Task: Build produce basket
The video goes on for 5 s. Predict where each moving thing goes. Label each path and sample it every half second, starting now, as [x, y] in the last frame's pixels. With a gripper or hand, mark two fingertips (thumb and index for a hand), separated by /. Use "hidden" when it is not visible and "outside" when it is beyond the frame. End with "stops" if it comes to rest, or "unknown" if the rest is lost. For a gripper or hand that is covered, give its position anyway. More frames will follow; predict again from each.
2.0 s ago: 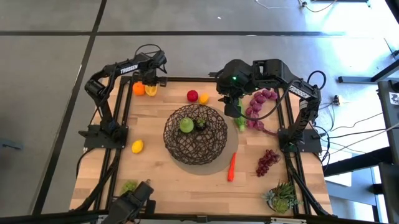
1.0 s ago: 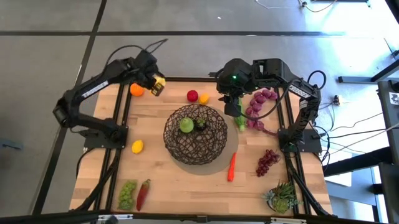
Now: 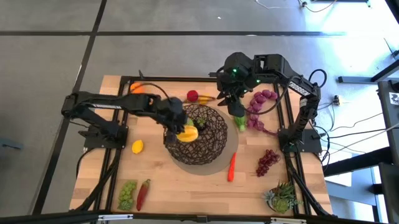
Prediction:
yellow starfruit: [187, 133] [196, 141] [197, 137] stops
robot's left gripper: [185, 131]/[185, 131] [195, 138]/[195, 138] [197, 134]/[197, 134] [197, 131]/[197, 134] [196, 130]/[197, 134] [185, 126]/[186, 129] [154, 129]/[158, 131] [135, 142]/[139, 144] [147, 125]/[151, 127] [144, 95]/[148, 95] [139, 88]/[142, 88]
robot's right gripper: [218, 106]/[218, 100] [220, 111]/[219, 105] [221, 111]/[219, 105] [221, 111]/[219, 105] [221, 111]/[219, 106] [223, 113]/[221, 107] [227, 118]/[224, 112] [227, 120]/[224, 114] [226, 111]/[224, 105] [223, 105]/[221, 99] [212, 91]/[212, 85]

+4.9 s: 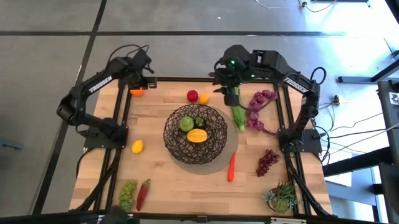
robot's left gripper: [141, 88]/[145, 87] [139, 89]/[143, 89] [139, 89]/[143, 89] [139, 89]/[143, 89] [139, 89]/[142, 89] [137, 90]/[147, 89] [138, 82]/[150, 80] [139, 80]/[152, 82] [136, 83]/[148, 85] [137, 89]/[150, 91] [139, 95]/[151, 98]
robot's right gripper: [214, 92]/[213, 85] [207, 87]/[208, 81] [203, 83]/[204, 77] stops

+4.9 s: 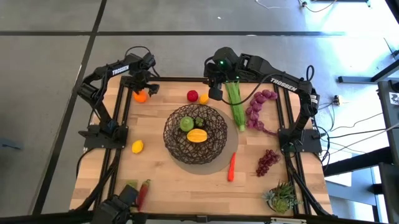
robot's left gripper: [140, 95]/[151, 98] [135, 88]/[147, 92] [136, 89]/[147, 94] [136, 93]/[147, 98] [138, 92]/[149, 96] [137, 93]/[148, 98] [134, 94]/[145, 100] [133, 95]/[142, 100] [135, 96]/[144, 100] [137, 98]/[145, 102] [141, 94]/[149, 99]

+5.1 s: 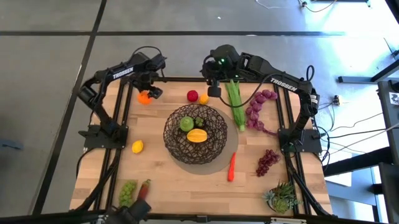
yellow starfruit: [197, 136] [197, 136] [197, 136] [204, 136] stops
orange: [145, 97] [152, 98] [174, 119] [186, 138] [188, 142] stops
robot's left gripper: [142, 92]/[150, 97] [151, 90]/[158, 96] [170, 106]/[176, 113] [180, 117]/[185, 125] [176, 103]/[183, 111] [169, 88]/[176, 95] [165, 85]/[172, 93] [165, 84]/[171, 92] [163, 86]/[169, 94] [163, 89]/[169, 97] [176, 79]/[182, 86]
robot's right gripper: [200, 78]/[200, 72] [201, 80]/[202, 74] [212, 80]/[213, 74] [217, 87]/[217, 81] [219, 90]/[220, 84] [215, 88]/[217, 82] [216, 80]/[218, 75] [218, 78]/[220, 75] [215, 75]/[219, 67] [212, 80]/[214, 73] [214, 79]/[214, 72]

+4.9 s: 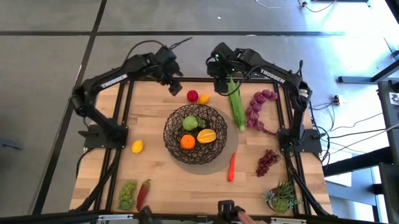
hand on the left: outside outside outside outside [167, 217]/[171, 205] [168, 218]/[173, 206] [170, 217]/[174, 206] [170, 217]/[173, 206] [172, 215]/[173, 207] [176, 213]/[174, 206] [176, 212]/[175, 205]
hand on the right: [236, 221]/[239, 212] [237, 211]/[242, 204] [237, 208]/[236, 199] [234, 205]/[231, 195] [233, 205]/[230, 195] [233, 205]/[230, 195] [233, 205]/[230, 195] outside outside outside outside
robot's left gripper: [174, 80]/[180, 87] [188, 85]/[192, 91] [190, 86]/[193, 93] [192, 90]/[193, 98] [193, 88]/[193, 97] [195, 91]/[194, 100] stops

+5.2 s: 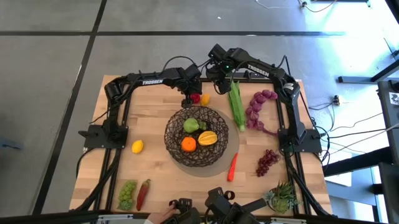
hand on the left: [175, 212]/[175, 205] [173, 213]/[175, 203] [171, 216]/[174, 204] [172, 216]/[174, 206] [170, 217]/[173, 208] [167, 218]/[171, 208] [166, 218]/[169, 208] [165, 219]/[168, 209] [165, 219]/[168, 209] [163, 219]/[167, 207] [161, 217]/[165, 206]
hand on the right: outside outside outside outside outside outside outside outside [237, 206]/[240, 197] [240, 206]/[244, 199] [254, 208]/[259, 202]
robot's right gripper: [214, 85]/[212, 79] [214, 85]/[212, 79] [214, 85]/[212, 79] [214, 85]/[212, 79] [214, 85]/[212, 79] [214, 85]/[212, 79] [213, 84]/[211, 78] [213, 83]/[211, 77] [209, 79]/[207, 73] [216, 86]/[213, 80] [224, 96]/[220, 91]

